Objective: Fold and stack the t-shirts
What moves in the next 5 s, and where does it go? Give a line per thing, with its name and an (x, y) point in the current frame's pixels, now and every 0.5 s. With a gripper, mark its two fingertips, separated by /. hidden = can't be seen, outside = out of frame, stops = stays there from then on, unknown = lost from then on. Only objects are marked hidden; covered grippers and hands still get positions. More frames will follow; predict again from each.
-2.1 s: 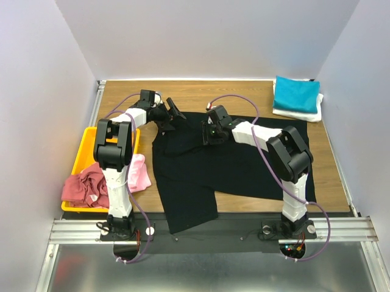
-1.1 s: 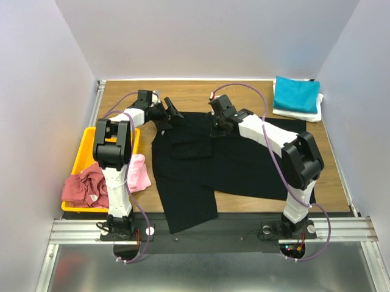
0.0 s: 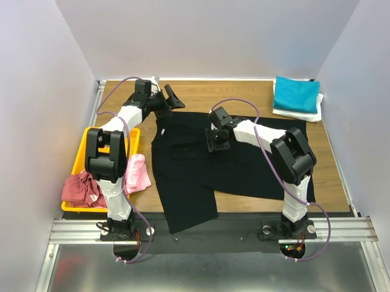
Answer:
robot's left gripper: (172, 113)/(184, 105) (178, 123)/(191, 115) (178, 130)/(190, 122) (177, 130)/(190, 123) (174, 122)/(188, 115) (172, 144)/(188, 140) (173, 156)/(188, 154) (174, 161)/(188, 158) (182, 161)/(184, 161) (187, 165)/(187, 165) (178, 166)/(193, 163)
robot's right gripper: (207, 153)/(215, 152) (209, 155)/(211, 155) (210, 154)/(210, 154) (214, 157)/(219, 157) (212, 145)/(224, 143) (247, 138)/(258, 140) (249, 140)/(260, 143) (249, 140)/(260, 144) (249, 140)/(261, 144) (250, 141)/(261, 144) (254, 139)/(266, 143)

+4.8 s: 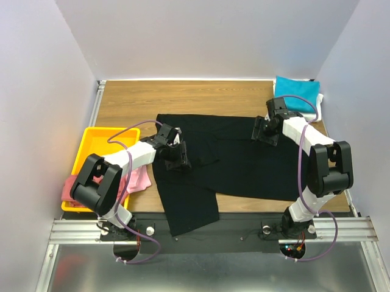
black t-shirt: (226, 164) (226, 164) (226, 164) (226, 164) (226, 164) (223, 162) (217, 155) (215, 150) (213, 147) stops
robot's left gripper: (181, 169)/(191, 167) (182, 146)/(199, 142) (178, 147)/(195, 143) (160, 175)/(178, 169) (178, 149)/(196, 143) (172, 147)/(189, 141) (161, 137)/(178, 131) (163, 126)/(179, 120) (153, 150)/(171, 142) (150, 187)/(168, 176) (153, 193)/(171, 183)
robot's right gripper: (250, 142)/(261, 145) (272, 135)/(284, 140) (272, 142)/(284, 147) (269, 146)/(280, 152) (269, 146)/(280, 151) (264, 145)/(275, 150) (254, 136)/(265, 141) (251, 131)/(262, 136) (253, 120)/(265, 126) (253, 131)/(265, 137) (253, 131)/(265, 137)

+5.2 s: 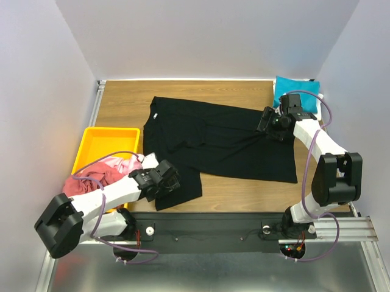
black t-shirt: (214, 147) (216, 147) (216, 147) (216, 147) (217, 146) (217, 145) (217, 144) (218, 143) stops
robot's left gripper: (157, 194)/(175, 185) (162, 202)/(179, 191) (162, 203)/(178, 194) (164, 206)/(180, 200) (175, 203)/(177, 202) (177, 200)/(177, 200) (172, 183)/(172, 183) (171, 169)/(171, 169) (168, 166)/(168, 166) (164, 162)/(164, 162) (161, 156)/(161, 156)
robot's right gripper: (253, 131)/(265, 137) (252, 132)/(264, 137) (252, 132)/(264, 137) (253, 135)/(265, 141) (254, 135)/(266, 141) (258, 138)/(271, 143) (282, 153)/(295, 162) (289, 165)/(300, 178) (290, 173)/(297, 182) (295, 178)/(297, 180) (294, 177)/(294, 177)

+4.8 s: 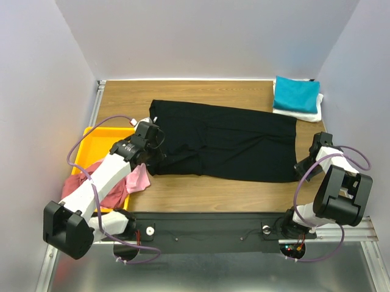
black t-shirt: (220, 142) (220, 141) (222, 142) (222, 142) (223, 146) (224, 145) (221, 140) (219, 135) (220, 133) (221, 131) (222, 130)
robot's left gripper: (162, 158)/(162, 158) (162, 153)/(162, 153) (159, 155)/(159, 155) (157, 155)/(157, 155) (153, 159)/(153, 159) (158, 145)/(158, 145) (169, 114)/(169, 114) (174, 102)/(174, 102) (171, 97)/(171, 97) (172, 98)/(172, 98) (173, 100)/(173, 100)
robot's right gripper: (296, 178)/(296, 178) (291, 173)/(291, 173) (293, 172)/(293, 172) (292, 176)/(292, 176) (288, 186)/(288, 186) (288, 182)/(288, 182) (286, 161)/(286, 161) (289, 147)/(289, 147) (290, 144)/(290, 144) (296, 139)/(296, 139) (296, 136)/(296, 136)

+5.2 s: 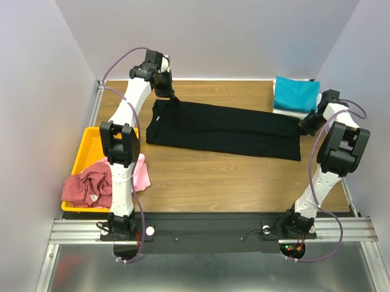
black t-shirt: (222, 130) (223, 128) (223, 128) (223, 128) (223, 128) (223, 128) (223, 128) (239, 134) (251, 137) stops
robot's left gripper: (174, 96)/(174, 96) (162, 93)/(178, 87) (154, 108)/(171, 102) (148, 121)/(163, 116) (149, 128)/(161, 126) (148, 134)/(160, 131) (150, 134)/(162, 131) (152, 138)/(164, 136) (165, 145)/(176, 144) (170, 142)/(179, 142) (175, 143)/(177, 143)
robot's right gripper: (296, 134)/(296, 134) (297, 118)/(306, 128) (287, 117)/(297, 127) (283, 128)/(294, 137) (287, 135)/(298, 144) (288, 142)/(299, 151) (298, 150)/(298, 151) (315, 156)/(315, 156) (328, 165)/(328, 165) stops

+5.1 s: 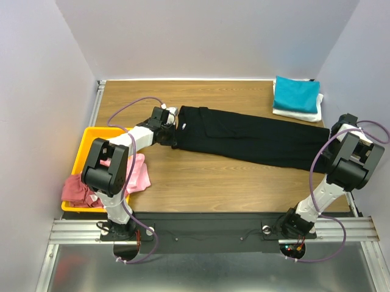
black t-shirt: (252, 138) (251, 140) (249, 142) (249, 142) (249, 142) (249, 142) (249, 143) (249, 143) (248, 143) stops
robot's left gripper: (175, 144)/(176, 144) (170, 148)/(171, 148) (155, 145)/(167, 147) (169, 117)/(184, 119) (183, 143)/(196, 145) (183, 142)/(197, 144) (183, 143)/(196, 145) (181, 144)/(194, 145) (178, 145)/(191, 146) stops
robot's right gripper: (328, 165)/(328, 165) (328, 165)/(328, 165) (328, 165)/(328, 165) (332, 151)/(343, 159) (279, 123)/(292, 128) (205, 125)/(217, 124) (202, 142)/(210, 141) (209, 139)/(210, 139) (217, 132)/(218, 132) (226, 116)/(226, 116) (232, 117)/(234, 117)

